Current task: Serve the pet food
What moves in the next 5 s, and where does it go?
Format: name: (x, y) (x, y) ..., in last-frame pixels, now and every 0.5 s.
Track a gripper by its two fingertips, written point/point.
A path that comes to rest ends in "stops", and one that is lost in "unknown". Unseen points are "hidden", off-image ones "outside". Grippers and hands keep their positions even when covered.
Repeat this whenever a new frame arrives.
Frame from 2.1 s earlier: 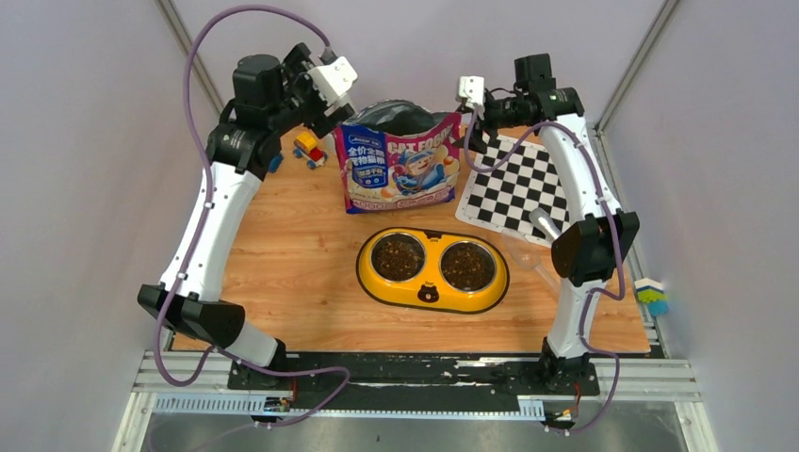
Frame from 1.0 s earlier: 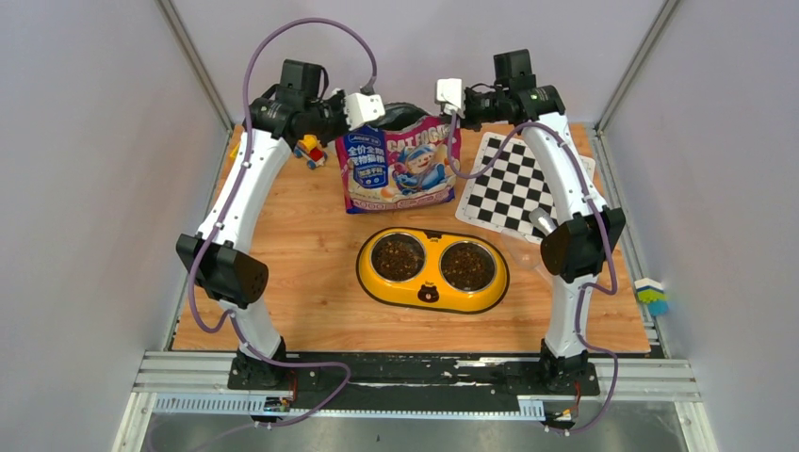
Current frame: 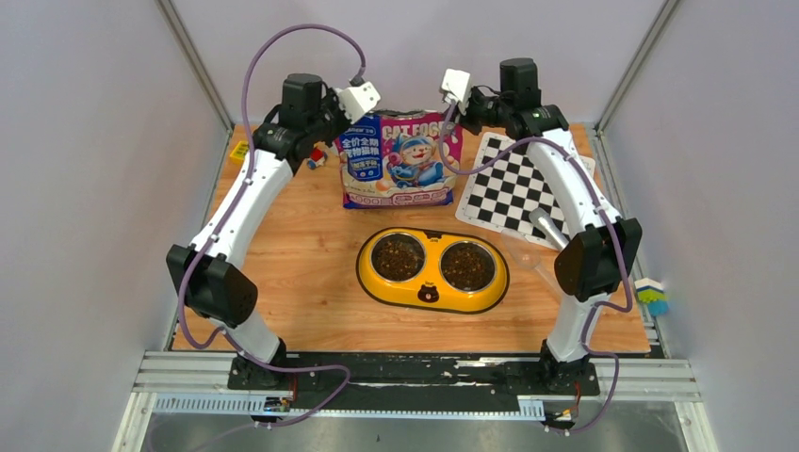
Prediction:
robot's left gripper: (337, 117)/(337, 117) (335, 116)/(335, 116) (335, 49)/(360, 89) (417, 106)/(424, 143) (431, 96)/(438, 133) (434, 117)/(435, 137) (429, 126)/(429, 127) (408, 124)/(409, 128) (376, 118)/(378, 128) (352, 118)/(354, 126) (323, 123)/(324, 126)
robot's right gripper: (445, 115)/(445, 114) (443, 122)/(450, 102) (452, 129)/(461, 94) (446, 123)/(447, 119) stops

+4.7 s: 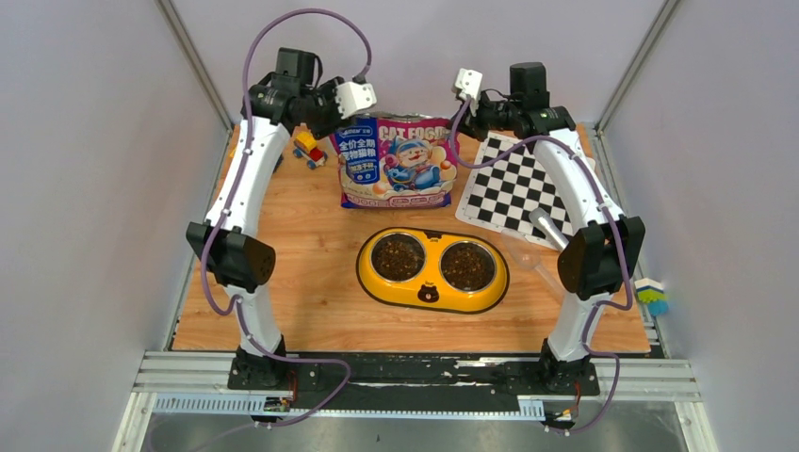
robot's left gripper: (329, 109)/(336, 128) (323, 125)/(323, 125) (320, 122)/(321, 124) (325, 99)/(335, 124) (340, 108)/(347, 133) (339, 116)/(341, 124) (340, 122)/(340, 122) (337, 123)/(337, 123) stops
robot's right gripper: (448, 125)/(449, 124) (449, 124)/(449, 123) (448, 129)/(450, 124) (416, 122)/(423, 74) (382, 149)/(384, 108) (370, 134)/(375, 94) (361, 133)/(365, 102) (354, 124)/(357, 102) (352, 118)/(352, 117) (354, 114)/(355, 113) (363, 116)/(363, 115)

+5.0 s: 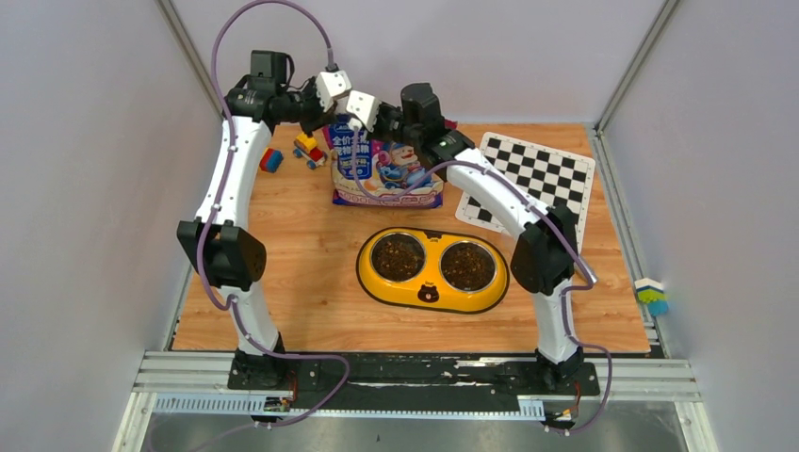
robot's left gripper: (334, 119)/(334, 119) (337, 119)/(337, 119) (338, 118)/(338, 118) (340, 116)/(340, 116) (341, 116)/(341, 116) (324, 122)/(324, 122) (307, 89)/(321, 115) (374, 97)/(383, 128) (410, 101)/(416, 132) (418, 93)/(424, 116) (423, 96)/(427, 116)
robot's right gripper: (363, 116)/(363, 115) (382, 114)/(383, 113) (386, 112)/(387, 110) (392, 108)/(392, 107) (403, 106)/(404, 102) (462, 99)/(479, 62) (439, 125)/(447, 85) (420, 125)/(423, 102) (431, 112)/(431, 111) stops

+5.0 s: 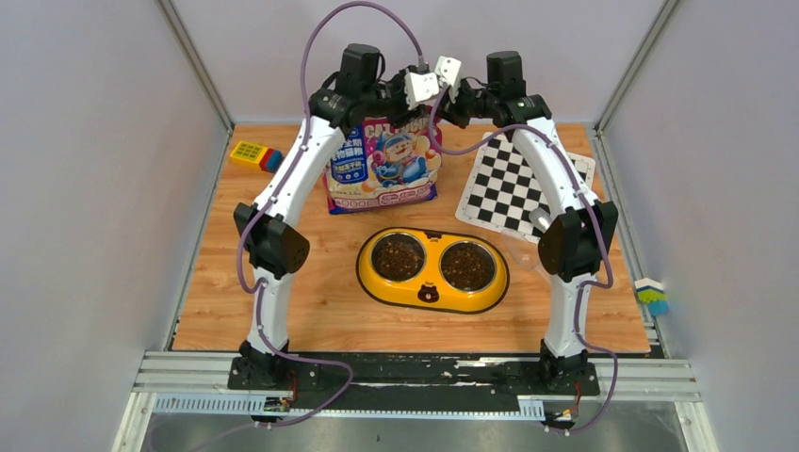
robot's left gripper: (423, 96)/(427, 116) (422, 106)/(426, 134) (420, 119)/(420, 119) (403, 116)/(405, 120) (402, 122)/(402, 122) (379, 110)/(386, 127) (374, 120)/(378, 128) (376, 127)/(376, 127) (369, 121)/(374, 134) (300, 121)/(325, 145) (313, 160)/(331, 172)
robot's right gripper: (431, 113)/(431, 111) (431, 114)/(432, 112) (432, 114)/(432, 113) (431, 113)/(432, 112) (428, 119)/(432, 109) (420, 128)/(424, 99) (403, 126)/(404, 104) (402, 121)/(402, 112) (404, 121)/(404, 119) (401, 132)/(401, 108) (354, 144)/(354, 108)

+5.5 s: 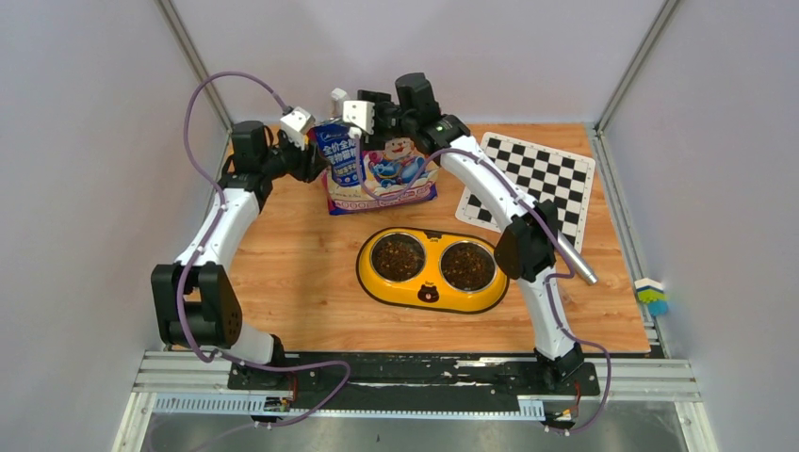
robot's left gripper: (317, 154)/(329, 162) (322, 157)/(327, 161) (318, 159)/(318, 159) (298, 149)/(299, 150) (316, 154)/(319, 156) (321, 154)/(324, 157) (318, 150)/(326, 154) (323, 148)/(327, 151) (323, 146)/(323, 146) (322, 145)/(322, 145) (319, 138)/(319, 138)
robot's right gripper: (356, 136)/(357, 107) (358, 123)/(358, 122) (360, 121)/(360, 119) (361, 121)/(361, 119) (361, 121)/(361, 119) (361, 121)/(361, 119) (361, 121)/(361, 119) (361, 120)/(361, 119) (363, 117)/(364, 116) (367, 116)/(368, 115) (372, 114)/(372, 113)

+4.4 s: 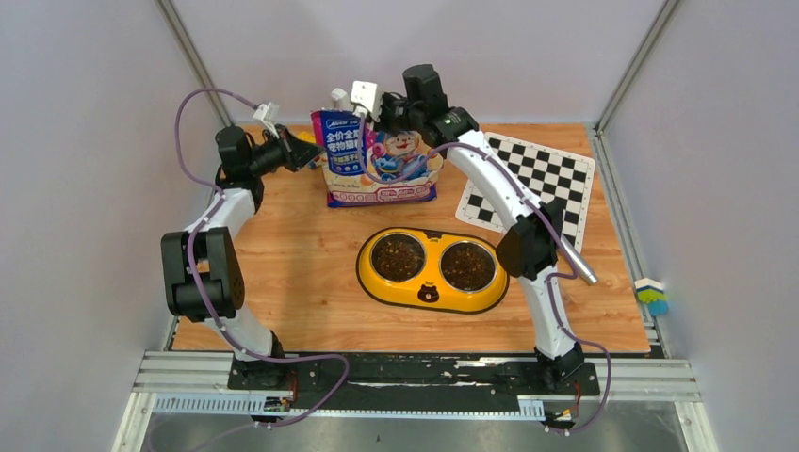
robot's left gripper: (322, 147)/(322, 147) (321, 139)/(321, 139) (301, 124)/(301, 124) (285, 79)/(304, 100) (333, 92)/(345, 127) (335, 117)/(341, 137) (336, 127)/(336, 127) (335, 125)/(335, 125) (336, 127)/(336, 127) (334, 136)/(334, 136) (332, 124)/(339, 145)
robot's right gripper: (366, 117)/(366, 115) (373, 114)/(373, 113) (367, 116)/(367, 114) (362, 121)/(363, 120) (362, 125)/(362, 124) (362, 127)/(362, 125) (361, 127)/(362, 126) (353, 132)/(356, 112) (343, 137)/(344, 115) (342, 136)/(343, 110) (349, 149)/(348, 134)

